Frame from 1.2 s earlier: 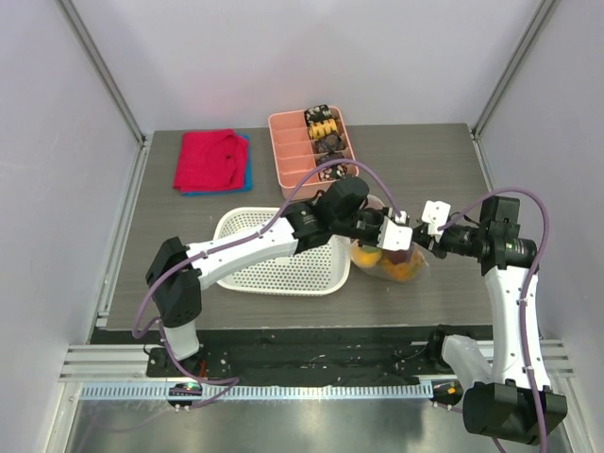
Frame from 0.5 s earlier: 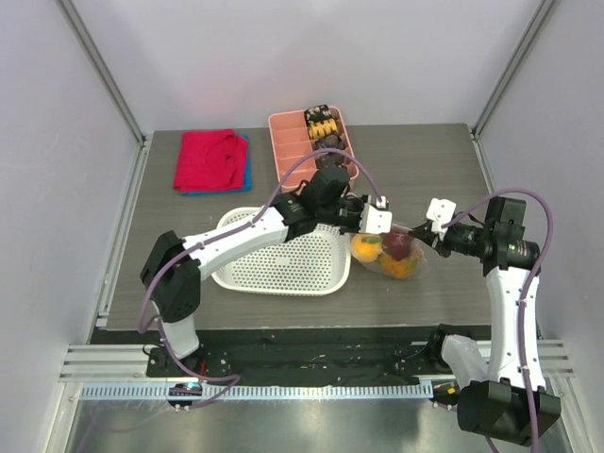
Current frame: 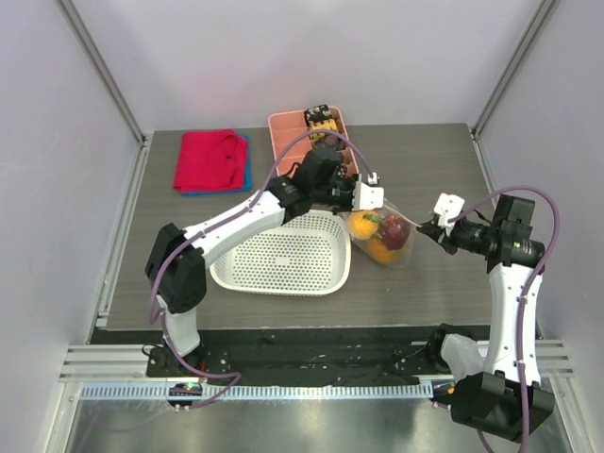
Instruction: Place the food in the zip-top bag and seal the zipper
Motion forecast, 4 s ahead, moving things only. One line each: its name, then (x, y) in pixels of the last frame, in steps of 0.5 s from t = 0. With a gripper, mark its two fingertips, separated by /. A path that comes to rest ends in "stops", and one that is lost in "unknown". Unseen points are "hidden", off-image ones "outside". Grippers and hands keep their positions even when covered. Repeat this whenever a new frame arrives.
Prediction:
clear zip-top bag of fruit: (380, 235) (383, 234) (386, 240) (389, 238) (391, 234) (391, 233) (422, 221) (433, 192) (413, 221)
robot's left gripper: (367, 200)/(367, 201) (370, 205)/(370, 206) (381, 212)/(381, 213) (383, 214)/(383, 215) (362, 201)/(362, 203) (344, 192)/(344, 193) (329, 163)/(339, 197) (293, 142)/(315, 171) (241, 149)/(270, 166)
robot's right gripper: (418, 226)/(419, 226) (416, 224)/(430, 198) (398, 223)/(404, 206) (402, 216)/(402, 215) (407, 217)/(407, 216) (412, 217)/(412, 217) (439, 196)/(439, 196) (452, 173)/(452, 173) (413, 231)/(413, 231)

